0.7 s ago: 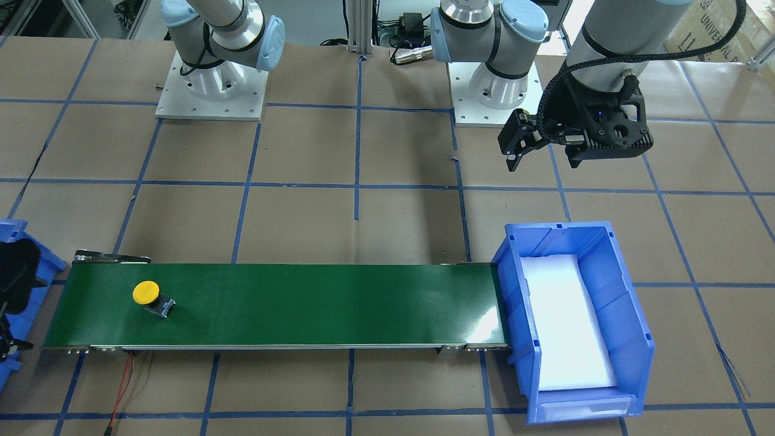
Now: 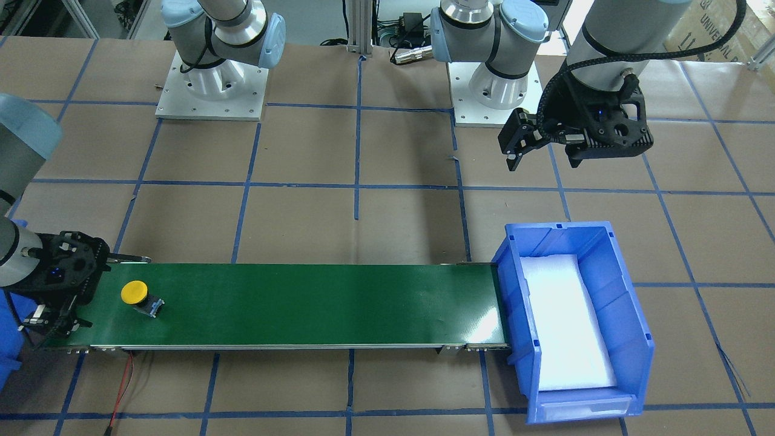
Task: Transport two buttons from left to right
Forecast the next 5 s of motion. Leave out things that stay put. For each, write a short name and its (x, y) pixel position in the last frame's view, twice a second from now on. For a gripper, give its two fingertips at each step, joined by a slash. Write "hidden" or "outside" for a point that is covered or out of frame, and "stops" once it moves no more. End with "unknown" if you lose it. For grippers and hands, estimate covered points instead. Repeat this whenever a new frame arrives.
yellow push button: (140, 298) (131, 298) (121, 298) (113, 297) (105, 297) (89, 296) (47, 291) hidden hidden hidden hidden
robot's right gripper: (111, 268)/(93, 318) (116, 267)/(97, 316) (115, 270)/(95, 319) (113, 271)/(93, 319) (110, 276)/(95, 318) (90, 289)/(82, 309) (21, 283)/(10, 304) outside outside outside outside

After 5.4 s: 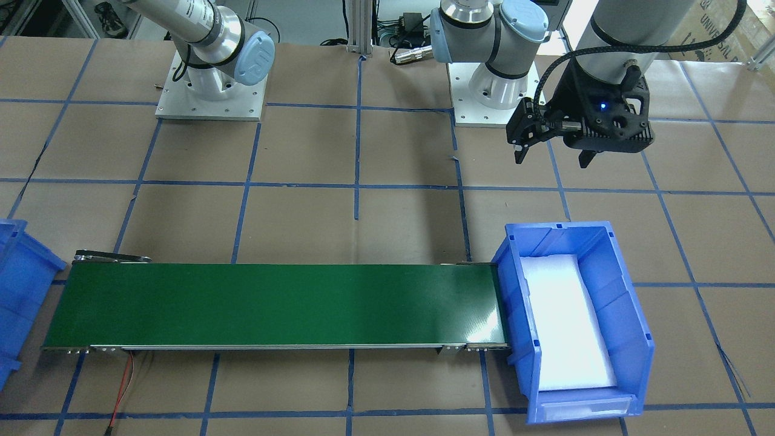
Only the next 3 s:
robot's right gripper: outside outside (58, 179)/(10, 234) (201, 167)/(151, 211) (230, 154)/(164, 173) (207, 151)/(137, 158) (203, 153)/(134, 157)

